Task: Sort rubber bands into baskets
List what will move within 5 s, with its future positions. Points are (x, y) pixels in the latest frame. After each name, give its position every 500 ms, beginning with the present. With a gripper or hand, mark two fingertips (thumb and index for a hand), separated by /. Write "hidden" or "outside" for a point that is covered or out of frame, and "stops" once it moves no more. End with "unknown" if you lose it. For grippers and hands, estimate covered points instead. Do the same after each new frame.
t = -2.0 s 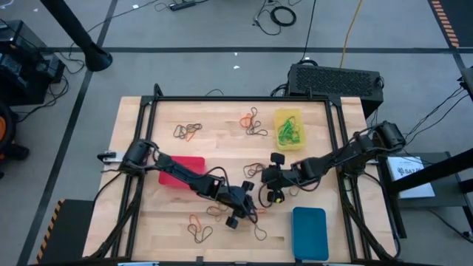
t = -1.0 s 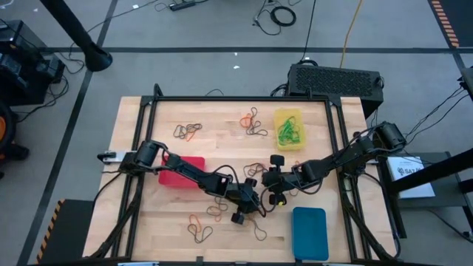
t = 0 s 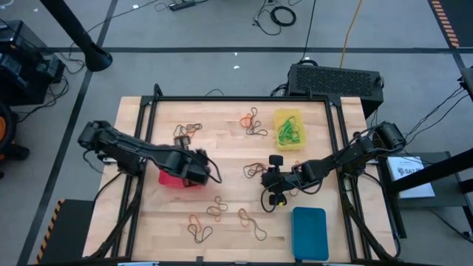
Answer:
robot's left gripper: (194, 157)/(194, 157) (178, 163)/(178, 164) (179, 165)/(180, 168) (218, 198)/(217, 202) (225, 208)/(223, 212) (222, 211)/(220, 215) (222, 210)/(220, 213) (223, 208)/(221, 211) stops

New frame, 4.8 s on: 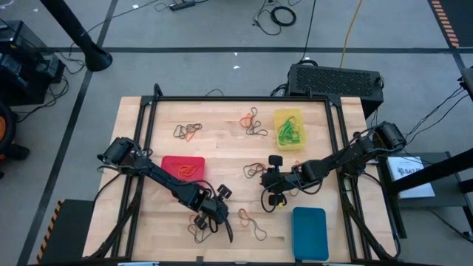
orange rubber band: hidden (220, 208) hidden hidden hidden hidden (189, 171) stops
robot's left gripper: (224, 209)/(223, 211) (223, 200)/(223, 201) (183, 153)/(183, 153) (180, 162)/(180, 162) (186, 160)/(186, 166) (191, 160)/(192, 167) (220, 161)/(219, 169) (221, 143)/(219, 151) (231, 128)/(229, 136) (231, 136)/(229, 144) (230, 139)/(228, 147)
robot's right gripper: (260, 183)/(261, 178) (260, 183)/(261, 178) (260, 183)/(260, 178) (260, 183)/(260, 178) (260, 183)/(261, 178) (260, 183)/(261, 177) (287, 177)/(288, 173) (311, 177)/(312, 176) (304, 180)/(305, 178) (306, 184)/(308, 177) (307, 183)/(308, 179)

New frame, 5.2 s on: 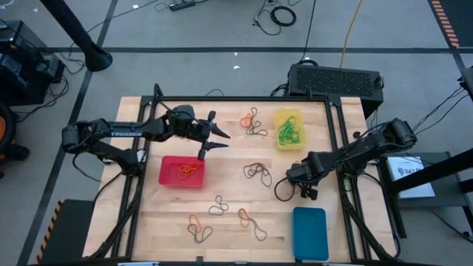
robot's left gripper: (230, 138)/(228, 146) (231, 140)/(229, 148) (245, 156)/(242, 163) (259, 166)/(257, 172) (264, 175)/(261, 182) (264, 176)/(261, 182) (264, 174)/(262, 180) (264, 174)/(262, 179) (263, 176)/(263, 177) (263, 176)/(263, 177) (258, 180)/(258, 180)
robot's right gripper: (311, 179)/(311, 179) (308, 169)/(308, 169) (299, 163)/(299, 163) (290, 168)/(290, 168) (271, 175)/(271, 175) (267, 176)/(267, 176) (265, 174)/(265, 173) (265, 171)/(265, 171) (264, 170)/(264, 170) (265, 171)/(264, 168) (269, 177)/(268, 169)

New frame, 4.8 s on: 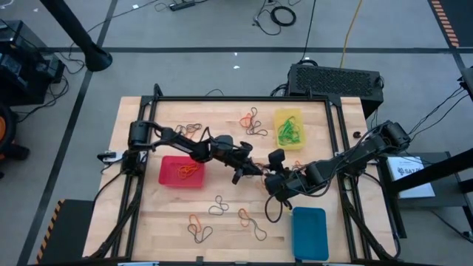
orange rubber band: (262, 181) (263, 188) (262, 190) hidden hidden hidden hidden hidden (187, 171) stops
robot's left gripper: (262, 174)/(262, 174) (257, 184)/(257, 185) (261, 183)/(257, 192) (259, 187)/(259, 188) (242, 178)/(242, 178) (201, 168)/(201, 168) (184, 169)/(184, 169) (185, 166)/(186, 170) (219, 152)/(219, 156) (242, 127)/(242, 130) (242, 122)/(241, 125)
robot's right gripper: (265, 173)/(264, 166) (276, 185)/(275, 176) (278, 191)/(278, 183) (276, 190)/(276, 182) (273, 190)/(273, 182) (267, 192)/(266, 184) (263, 179)/(263, 172) (263, 175)/(263, 167) (262, 170)/(263, 162) (266, 168)/(267, 161) (266, 171)/(268, 163)

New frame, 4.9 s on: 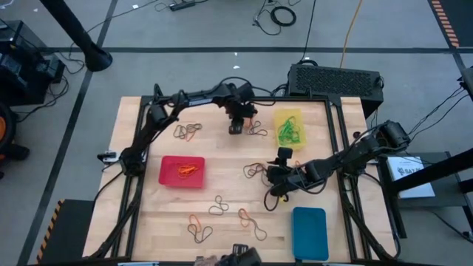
orange rubber band: (246, 121) (246, 121) (246, 121) hidden hidden hidden (240, 143) (241, 154) (242, 161) stops
human hand: (217, 263)/(214, 256) (214, 259)/(211, 250) (211, 256)/(209, 246) outside outside outside outside outside outside outside outside
robot's left gripper: (242, 123)/(242, 126) (237, 116)/(235, 119) (210, 99)/(210, 102) (193, 111)/(194, 113) (207, 132)/(207, 135) (211, 141)/(211, 144) (222, 147)/(221, 150) (237, 153)/(236, 157) (239, 156)/(238, 160) (239, 158)/(238, 161) (240, 155)/(238, 164)
robot's right gripper: (266, 170)/(267, 163) (266, 171)/(267, 164) (254, 147)/(257, 141) (243, 126)/(245, 120) (243, 124)/(246, 119) (241, 126)/(241, 126) (239, 141)/(239, 141) (241, 154)/(241, 154) (242, 161)/(242, 161) stops

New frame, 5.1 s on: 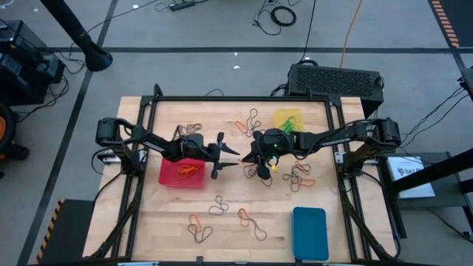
orange rubber band: (240, 161) (239, 162) (238, 162) (234, 161) (197, 169) (191, 171) (191, 173) stops
robot's left gripper: (240, 155)/(238, 164) (239, 155)/(238, 164) (239, 159)/(239, 160) (235, 159)/(235, 159) (200, 163)/(200, 163) (191, 165)/(191, 165) (190, 165)/(191, 168) (190, 158)/(191, 163) (188, 126)/(190, 129) stops
robot's right gripper: (242, 161)/(242, 161) (241, 160)/(241, 160) (241, 160)/(241, 160) (245, 166)/(244, 158) (247, 168)/(246, 159) (247, 168)/(246, 159) (247, 168)/(246, 159) (248, 168)/(247, 159) stops

